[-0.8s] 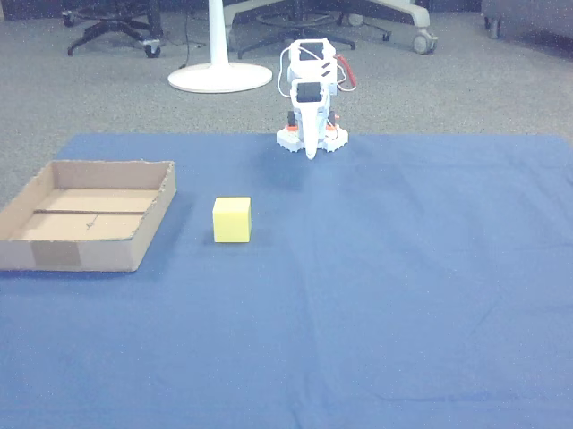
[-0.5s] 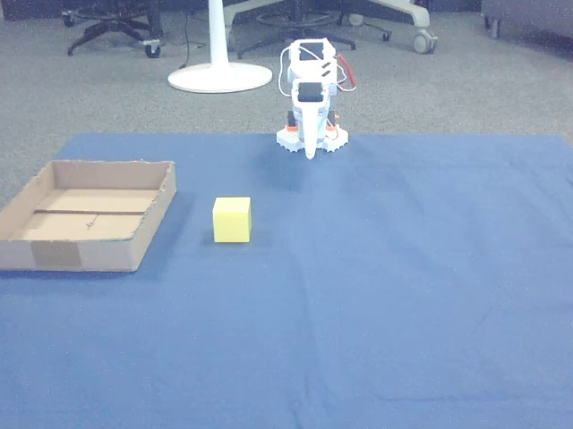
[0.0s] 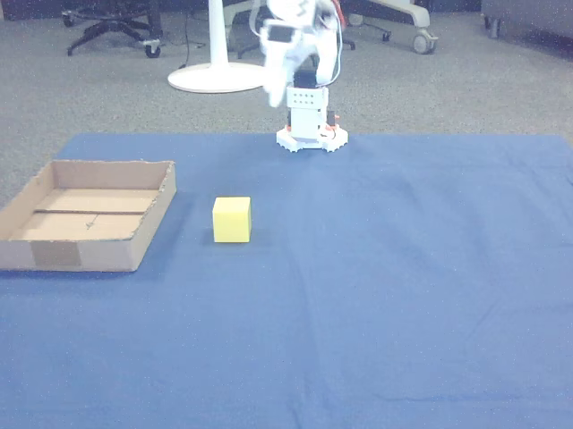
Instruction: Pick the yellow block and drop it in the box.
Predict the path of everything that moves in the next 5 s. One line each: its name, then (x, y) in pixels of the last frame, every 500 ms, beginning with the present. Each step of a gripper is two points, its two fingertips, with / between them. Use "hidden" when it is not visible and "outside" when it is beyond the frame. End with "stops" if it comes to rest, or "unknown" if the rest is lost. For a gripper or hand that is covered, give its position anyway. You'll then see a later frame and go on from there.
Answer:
yellow block: (232, 220) (232, 220) (232, 218) (220, 166) (145, 96) (98, 100) (93, 147) (88, 194) (87, 203) stops
white robot gripper: (273, 105)/(276, 106) (196, 151)/(209, 156) (215, 198)/(224, 197) (211, 161)/(221, 162) (133, 85)/(155, 91) (135, 81)/(158, 87) (215, 117)/(228, 121) (295, 153)/(298, 154) (312, 158)/(313, 159) stops

